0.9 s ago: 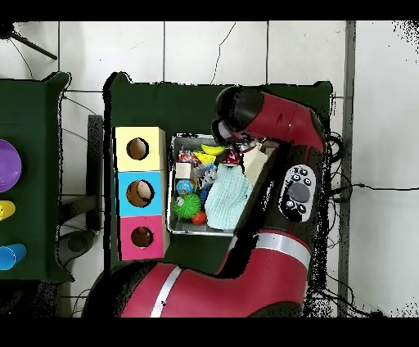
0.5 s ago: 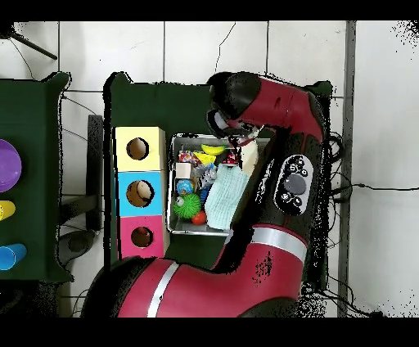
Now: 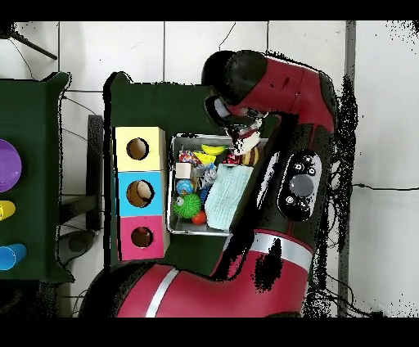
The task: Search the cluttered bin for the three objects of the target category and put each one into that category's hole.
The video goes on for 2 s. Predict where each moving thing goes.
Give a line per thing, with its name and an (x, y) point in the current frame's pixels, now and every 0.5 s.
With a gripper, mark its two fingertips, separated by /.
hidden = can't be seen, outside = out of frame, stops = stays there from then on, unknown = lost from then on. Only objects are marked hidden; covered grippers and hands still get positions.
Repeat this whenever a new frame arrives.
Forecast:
cream cloth: (249, 139) (236, 128) (206, 119) (200, 117) (185, 120)
gripper: (241, 130)/(241, 130) (224, 119)/(224, 119) (191, 112)/(191, 112) (186, 111)/(186, 111) (172, 116)/(172, 116)

